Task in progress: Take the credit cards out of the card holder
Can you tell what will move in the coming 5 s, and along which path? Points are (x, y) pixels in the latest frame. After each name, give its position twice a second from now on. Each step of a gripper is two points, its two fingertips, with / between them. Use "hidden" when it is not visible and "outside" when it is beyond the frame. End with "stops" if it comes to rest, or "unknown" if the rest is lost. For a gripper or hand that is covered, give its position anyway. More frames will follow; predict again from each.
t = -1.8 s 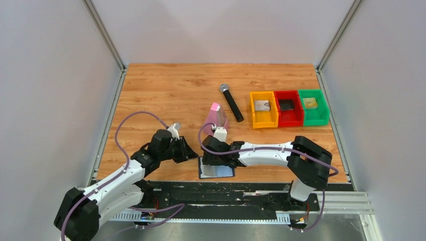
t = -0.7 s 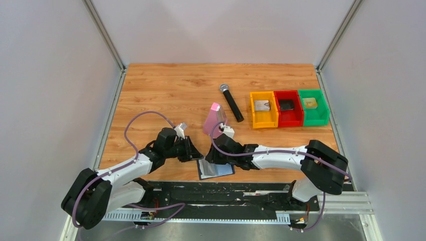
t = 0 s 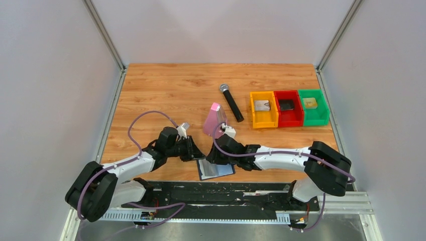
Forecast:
robot's left gripper: (204, 157)/(205, 156) (206, 161)/(207, 160) (204, 161)/(206, 160) (197, 157)/(200, 157) (200, 159)/(201, 158) (199, 163)/(200, 163) stops
robot's right gripper: (207, 158)/(211, 159) (208, 158)/(211, 158) (213, 158)/(217, 158) (220, 158)/(226, 159) (218, 155)/(224, 155) (209, 159)/(213, 158) (209, 160)/(213, 160) (208, 162)/(212, 162) (208, 162)/(211, 162) (212, 162)/(212, 162) (215, 161)/(216, 161)

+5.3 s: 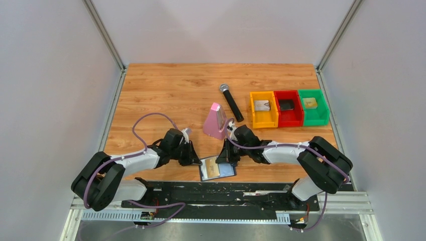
gold credit card: (212, 168) (211, 169) (211, 169) (211, 169) (211, 169) (210, 169) (211, 169) (212, 169) (215, 168) (221, 166) (224, 165)
robot's left gripper: (201, 163)/(201, 163) (201, 163)/(201, 163) (201, 163)/(201, 163) (201, 163)/(201, 163) (201, 163)/(201, 163) (201, 163)/(201, 163) (202, 163)/(202, 163) (202, 163)/(202, 163) (202, 163)/(202, 163) (199, 163)/(202, 162) (206, 154)/(211, 154)
robot's right gripper: (216, 161)/(216, 161) (217, 162)/(218, 163) (215, 161)/(218, 162) (211, 162)/(215, 162) (214, 162)/(215, 162) (215, 163)/(216, 163) (215, 164)/(217, 164) (215, 164)/(216, 164) (219, 163)/(219, 163) (226, 161)/(227, 161) (225, 159)/(225, 159)

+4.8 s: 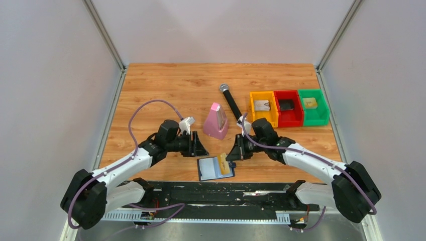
gold credit card: (224, 164) (223, 167) (222, 160) (222, 153) (221, 148) (220, 148) (220, 158) (220, 152) (220, 146) (227, 137) (263, 108)
robot's left gripper: (204, 154)/(209, 154) (210, 155)/(214, 157) (219, 163)/(219, 163) (220, 158)/(220, 158) (216, 143)/(216, 143) (213, 146)/(215, 146) (215, 152)/(215, 152) (214, 148)/(214, 148) (212, 142)/(212, 142) (208, 144)/(212, 143) (203, 143)/(212, 145)
robot's right gripper: (226, 159)/(226, 159) (225, 163)/(225, 162) (224, 163)/(224, 163) (225, 152)/(230, 151) (225, 149)/(229, 150) (225, 148)/(225, 148) (226, 158)/(226, 158) (227, 155)/(230, 156) (228, 150)/(228, 150) (234, 142)/(234, 142) (271, 113)/(271, 113)

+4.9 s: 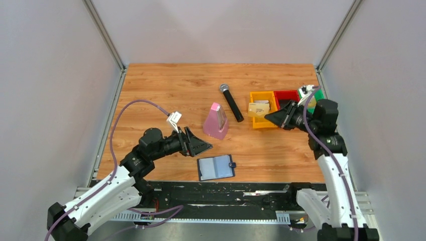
gold credit card: (259, 110) (291, 99) (303, 98) (310, 99) (312, 100) (310, 99) (310, 99) (310, 100) (310, 103) hidden hidden
robot's left gripper: (204, 143)/(212, 145) (199, 141)/(210, 147) (201, 139)/(214, 144) (204, 132)/(217, 139) (204, 132)/(217, 138) (204, 132)/(218, 138) (204, 131)/(217, 137) (204, 131)/(217, 137) (202, 131)/(216, 137) (197, 129)/(211, 135) (192, 126)/(208, 132)
robot's right gripper: (266, 116)/(266, 116) (298, 102)/(299, 102) (316, 99)/(316, 99) (320, 101)/(320, 102) (321, 99)/(321, 99) (315, 101)/(315, 102) (316, 99)/(317, 100) (317, 98)/(319, 100) (319, 97)/(322, 98) (302, 85)/(307, 87) (268, 112)/(279, 114)

